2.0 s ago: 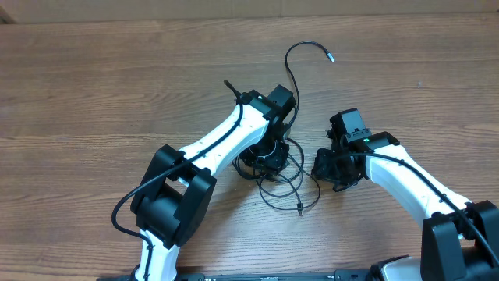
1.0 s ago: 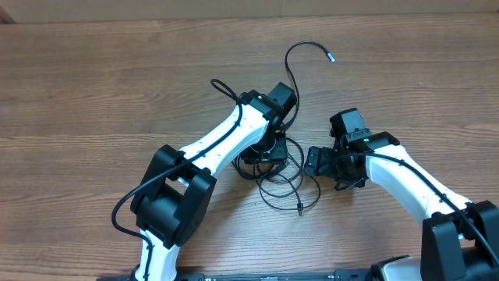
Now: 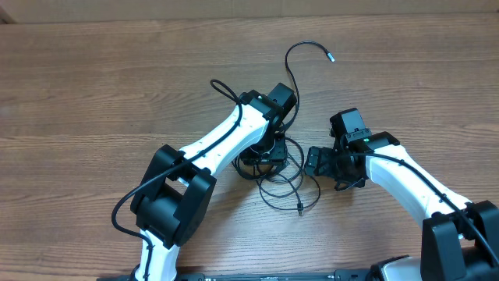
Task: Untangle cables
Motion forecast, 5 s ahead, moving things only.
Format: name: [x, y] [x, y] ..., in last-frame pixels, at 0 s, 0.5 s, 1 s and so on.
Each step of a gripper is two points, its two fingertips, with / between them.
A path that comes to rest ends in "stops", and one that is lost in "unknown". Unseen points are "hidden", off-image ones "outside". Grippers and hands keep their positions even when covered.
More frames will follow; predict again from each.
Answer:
short black USB cable: [261, 156] [261, 156] [261, 156] [260, 155] [258, 150] [256, 145] [256, 142] [259, 137] [260, 101] [262, 84] [242, 97]
black cable with silver plug: [283, 126] [283, 126] [283, 126] [283, 126] [283, 126] [283, 126] [283, 127] [283, 124] [276, 103] [279, 104] [269, 106]
robot's left gripper: [257, 164]/[274, 163] [257, 164]/[275, 163] [257, 163]/[275, 163] [258, 162]/[276, 161] [253, 157]/[269, 156] [243, 146]/[263, 146] [218, 142]/[249, 146] [246, 153]/[246, 153] [258, 88]/[258, 89] [253, 62]/[253, 62] [232, 65]/[232, 65]
robot's right gripper: [308, 168]/[341, 176] [308, 168]/[341, 176] [308, 168]/[341, 176] [308, 168]/[341, 176] [308, 168]/[341, 176] [307, 168]/[341, 176] [302, 149]/[334, 156] [290, 153]/[320, 161] [283, 154]/[311, 161] [282, 154]/[309, 162] [292, 145]/[313, 158]

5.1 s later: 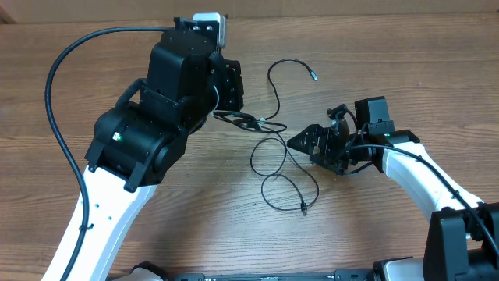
short black USB cable: [238, 99] [256, 104] [258, 106] [260, 107] [259, 107] [257, 107] [258, 108] [259, 108] [252, 108] [243, 107] [247, 107]
black cable with silver plug: [267, 107] [269, 119] [268, 122] [267, 124] [267, 124] [267, 123] [270, 123] [271, 123] [269, 121] [266, 118] [270, 114]
robot's left gripper: [232, 67]/[232, 67] [243, 87]/[243, 87] [254, 87]/[254, 87] [254, 87]/[254, 87] [255, 87]/[255, 87] [256, 87]/[256, 87] [256, 87]/[257, 87] [257, 86]/[257, 86] [255, 85]/[255, 85] [234, 77]/[234, 77] [239, 75]/[240, 75]
robot's right gripper: [289, 145]/[310, 157] [287, 138]/[304, 152] [283, 147]/[301, 163] [270, 162]/[295, 172] [274, 165]/[302, 173] [282, 166]/[313, 174] [299, 167]/[334, 174] [306, 157]/[340, 164] [284, 163]/[312, 170] [270, 169]/[291, 167] [276, 123]/[301, 125]

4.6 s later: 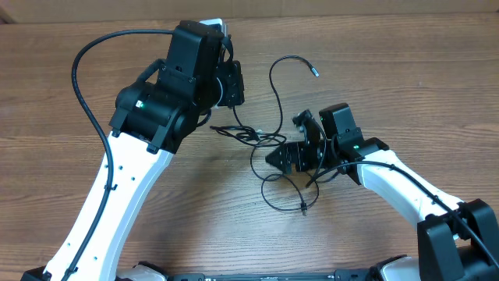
short black USB cable: [239, 106] [250, 107] [259, 106] [260, 99] [263, 100] [240, 105] [224, 121] [232, 143] [244, 147] [241, 143] [235, 132]
black cable with silver plug: [265, 117] [272, 113] [278, 110] [278, 111] [278, 116] [295, 116] [307, 118] [311, 117] [314, 119] [316, 123] [317, 128]
thin black cable: [283, 173] [283, 172] [284, 171] [284, 171] [284, 171] [287, 169] [290, 167] [293, 165] stops
robot's left gripper: [231, 76]/[232, 76] [244, 77]/[244, 77] [257, 67]/[257, 67] [264, 56]/[264, 56] [267, 57]/[267, 56] [232, 56]/[232, 56] [169, 77]/[170, 77] [177, 101]/[179, 100] [196, 134]/[207, 129] [203, 140]/[224, 134] [192, 156]/[229, 149]
robot's right gripper: [269, 157]/[290, 153] [282, 117]/[308, 121] [294, 109]/[325, 119] [270, 117]/[296, 120] [269, 118]/[294, 120] [317, 126]/[349, 136] [348, 137]/[380, 152] [340, 144]/[373, 159] [348, 153]/[385, 168] [353, 169]/[391, 183] [365, 127]/[405, 142]

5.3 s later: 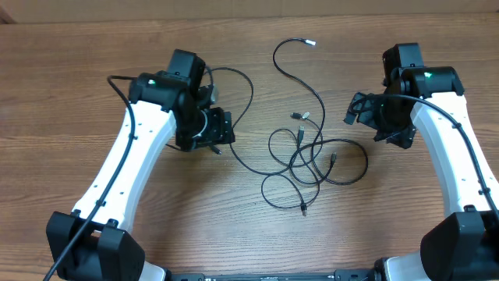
short black USB cable: [232, 123] [232, 122] [232, 122] [232, 122] [232, 122] [232, 122] [230, 121] [223, 111] [216, 109] [215, 112] [215, 113]
black cable with silver plug: [317, 133] [317, 133] [317, 133] [317, 133] [317, 133] [317, 133] [310, 136] [305, 137] stops
thin black cable: [295, 164] [295, 164] [295, 164] [295, 164] [295, 164] [295, 164] [287, 171] stops
robot's left gripper: [210, 144]/[236, 139] [240, 147]/[251, 145] [243, 161]/[250, 160] [250, 176]/[259, 173] [254, 175]/[263, 170] [254, 172]/[258, 169] [244, 172]/[245, 172] [226, 126]/[226, 126] [199, 111]/[199, 111] [184, 114]/[204, 111] [182, 139]/[217, 134]
robot's right gripper: [348, 122]/[386, 139] [332, 140]/[367, 156] [329, 126]/[363, 141] stops

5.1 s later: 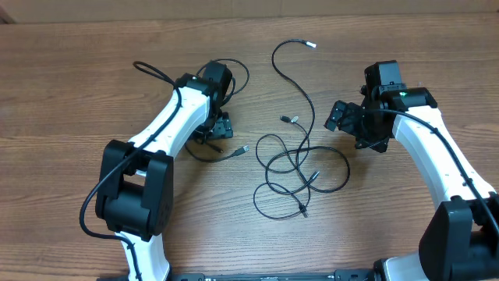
short black USB cable: [215, 113] [215, 113] [215, 113] [217, 112] [212, 105] [186, 93] [127, 88] [88, 101] [84, 110] [80, 120] [77, 124]
robot's left gripper: [183, 142]/[218, 136] [184, 150]/[218, 145] [182, 153]/[208, 144] [198, 147]/[198, 147] [197, 149]/[198, 149] [157, 82]/[157, 82] [91, 75]/[92, 75] [35, 112]/[35, 112] [36, 113]/[51, 110] [57, 117]/[59, 116] [134, 131]/[134, 130]

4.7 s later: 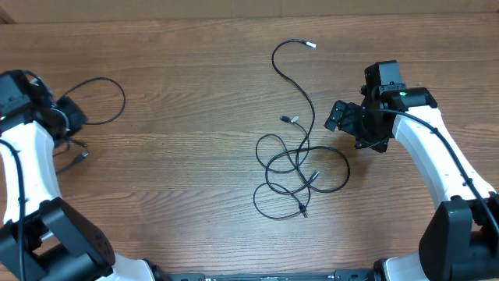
robot's left gripper: [79, 123]/[79, 122] [168, 136]/[168, 136] [243, 146]/[246, 146] [268, 154]/[277, 158] [282, 152]/[291, 155] [287, 157]/[299, 159] [293, 164]/[304, 166] [295, 164]/[305, 165] [301, 168]/[309, 168] [301, 171]/[309, 172] [302, 174]/[308, 175]
robot's right gripper: [329, 125]/[362, 140] [329, 125]/[362, 140] [329, 125]/[362, 140] [328, 123]/[362, 138] [373, 114]/[405, 136] [434, 123]/[460, 154] stops

